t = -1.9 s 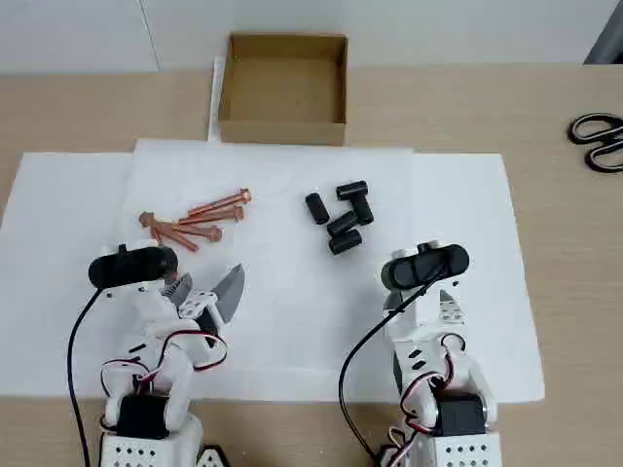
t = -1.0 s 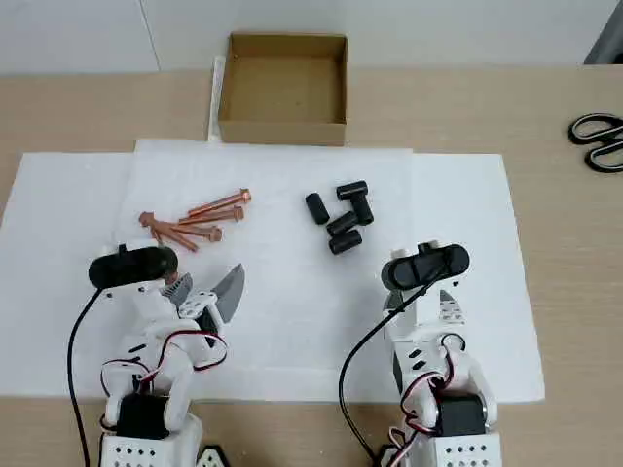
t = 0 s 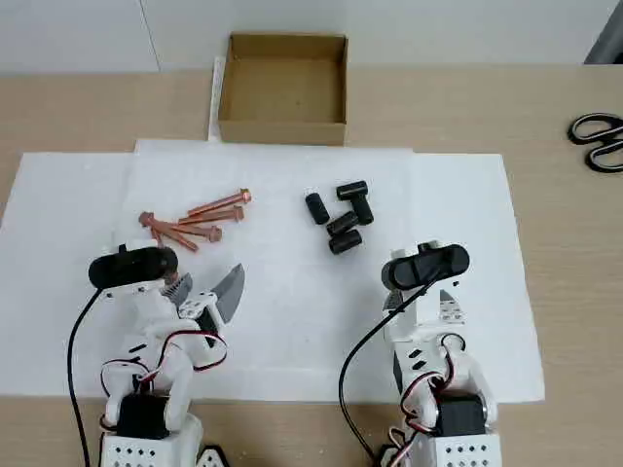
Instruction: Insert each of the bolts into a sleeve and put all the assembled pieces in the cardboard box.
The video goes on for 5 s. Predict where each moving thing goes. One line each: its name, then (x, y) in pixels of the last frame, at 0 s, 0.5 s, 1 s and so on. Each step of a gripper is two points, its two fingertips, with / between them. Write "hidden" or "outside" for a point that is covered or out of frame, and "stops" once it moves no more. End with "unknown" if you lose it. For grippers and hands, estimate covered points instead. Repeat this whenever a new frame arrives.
left gripper: (189, 273)/(240, 264) (189, 273)/(240, 264) (189, 273)/(240, 264) (189, 273)/(240, 264) (187, 270)/(240, 262) (151, 258)/(209, 249) (141, 248)/(202, 241) (142, 249)/(201, 242) (142, 252)/(200, 246) stops
right gripper: (395, 270)/(409, 266) (395, 270)/(409, 266) (396, 270)/(410, 266) (400, 269)/(413, 265) (403, 267)/(417, 263) (412, 253)/(427, 249) (411, 211)/(433, 208) (389, 200)/(416, 196) (362, 198)/(393, 194) (349, 197)/(384, 193) (340, 210)/(375, 202)

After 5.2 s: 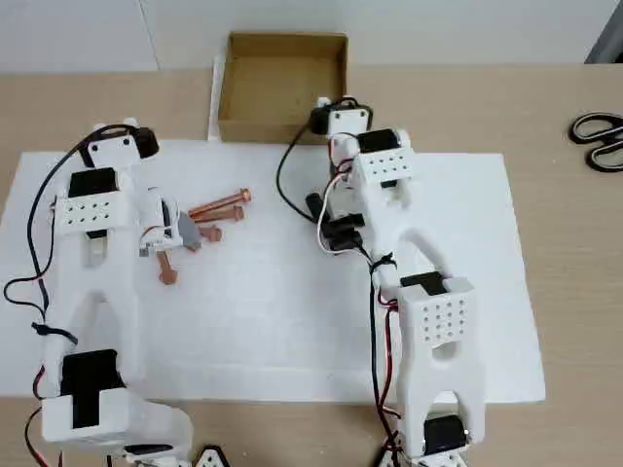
copper bolt: (168, 232) (168, 232) (168, 232) (168, 232) (168, 232) (169, 232) (171, 233) (173, 237) (170, 239) (168, 242) (185, 237)
black sleeve: (355, 213) (367, 216) (375, 217) (381, 215) (381, 215) (379, 215) (372, 216) stops
black sleeve: (338, 227) (340, 244) (343, 263) (345, 275) stops
black sleeve: (345, 241) (348, 259) (352, 278) (353, 291) stops
left gripper: (142, 254)/(200, 247) (146, 256)/(203, 250) (148, 260)/(205, 254) (149, 264)/(203, 257) (138, 258)/(190, 244) (138, 247)/(186, 226) (145, 241)/(179, 221) (151, 233)/(173, 220) (149, 232)/(168, 221) (148, 231)/(163, 222) (170, 220)/(183, 215)
right gripper: (337, 215)/(372, 206) (353, 218)/(379, 211) (362, 219)/(386, 212) (368, 217)/(390, 210) (368, 217)/(390, 210) (366, 217)/(389, 211) (360, 219)/(382, 212) stops

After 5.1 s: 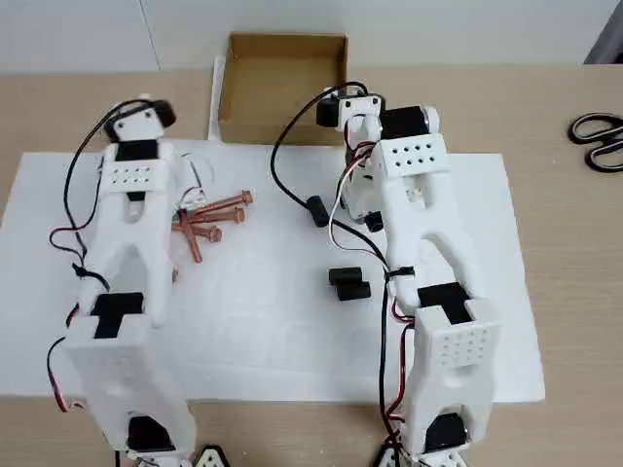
copper bolt: (190, 235) (209, 260) (218, 275) (219, 278) (223, 273) (217, 253) (201, 183) (232, 160) (273, 150) (303, 152) (314, 171)
black sleeve: (372, 216) (372, 216) (372, 216) (372, 217) (372, 220) (378, 200) (413, 200) (394, 229) (359, 262) (338, 275) (337, 256)
left gripper: (175, 218)/(189, 213) (204, 237)/(220, 239) (207, 259)/(232, 263) (210, 266)/(233, 272) (216, 260)/(234, 265) (211, 238)/(227, 240) (193, 177)/(212, 176) (223, 159)/(243, 158) (265, 152)/(286, 153) (295, 157)/(316, 158) (307, 176)/(326, 178)
right gripper: (360, 219)/(382, 212) (360, 219)/(382, 212) (360, 219)/(382, 212) (360, 220)/(382, 213) (360, 223)/(382, 217) (365, 202)/(388, 196) (399, 204)/(426, 196) (384, 223)/(409, 215) (357, 244)/(377, 235) (335, 256)/(354, 247) (322, 258)/(347, 245)

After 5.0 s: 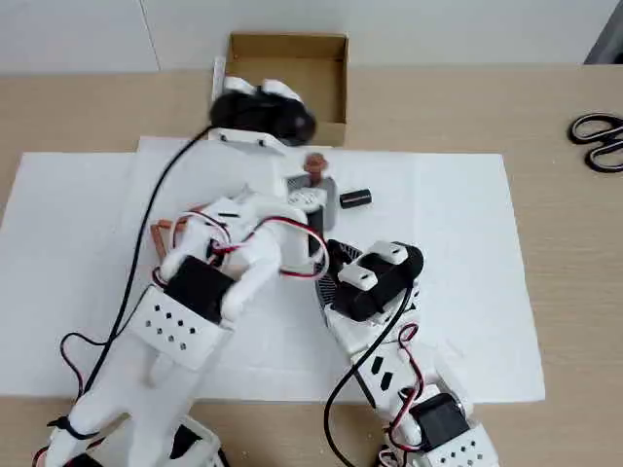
copper bolt: (314, 171) (319, 190) (320, 202) (322, 218) (336, 241) (379, 218) (422, 195) hidden hidden hidden hidden
black sleeve: (337, 256) (338, 257) (336, 258) (335, 258) (344, 255) (383, 229) (422, 203) hidden hidden hidden hidden
left gripper: (307, 176)/(326, 178) (310, 195)/(332, 195) (313, 208)/(334, 208) (314, 221)/(337, 222) (301, 232)/(335, 237) (226, 232)/(275, 233) (151, 232)/(215, 229) (150, 236)/(214, 234) (149, 241)/(214, 240) stops
right gripper: (322, 258)/(347, 245) (324, 258)/(346, 245) (324, 259)/(345, 246) (323, 259)/(345, 247) (332, 254)/(356, 243) (369, 223)/(397, 216) (406, 192)/(438, 189) (368, 154)/(397, 149) (330, 116)/(355, 110) (300, 79)/(325, 71) (306, 53)/(343, 45)

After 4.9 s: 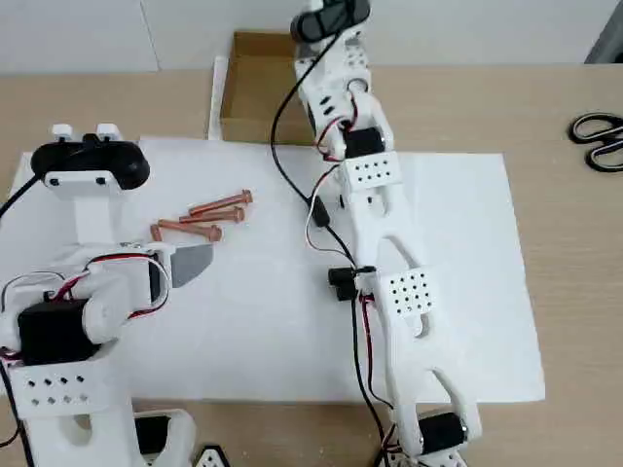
left gripper: (148, 245)/(213, 244) (148, 245)/(213, 244) (148, 246)/(213, 245) (149, 249)/(214, 250) (149, 249)/(214, 250) (149, 249)/(214, 250) (149, 249)/(214, 250) (151, 249)/(216, 251) (160, 238)/(220, 250) (177, 212)/(225, 245) (134, 226)/(173, 266)
right gripper: (301, 51)/(336, 43) (329, 63)/(369, 54) (355, 74)/(398, 65) (313, 160)/(352, 149) (301, 202)/(335, 191) (303, 216)/(332, 205) (304, 215)/(327, 206) (305, 201)/(327, 192) (331, 175)/(355, 167) (380, 163)/(404, 160) (382, 163)/(406, 160)

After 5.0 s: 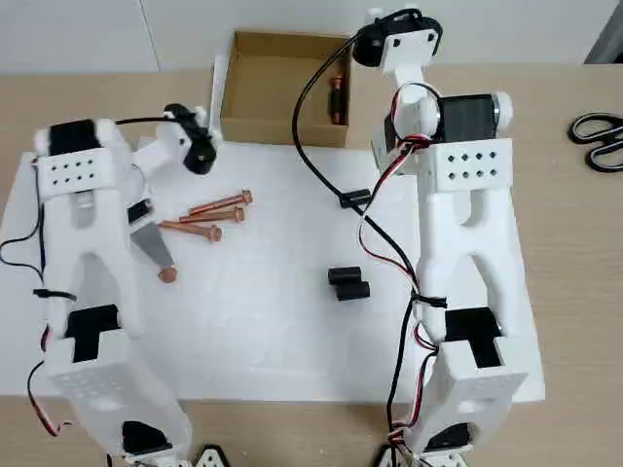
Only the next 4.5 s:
copper bolt: (192, 230) (192, 230) (192, 230) (192, 230) (192, 230) (199, 232) (205, 234) (212, 236) stops
left gripper: (134, 226)/(173, 266) (178, 208)/(210, 248) (183, 210)/(208, 250) (187, 213)/(205, 252) (192, 215)/(202, 254) (200, 212)/(215, 243) (208, 209)/(228, 233) (216, 205)/(240, 222) (214, 211)/(231, 235) (212, 217)/(221, 248)

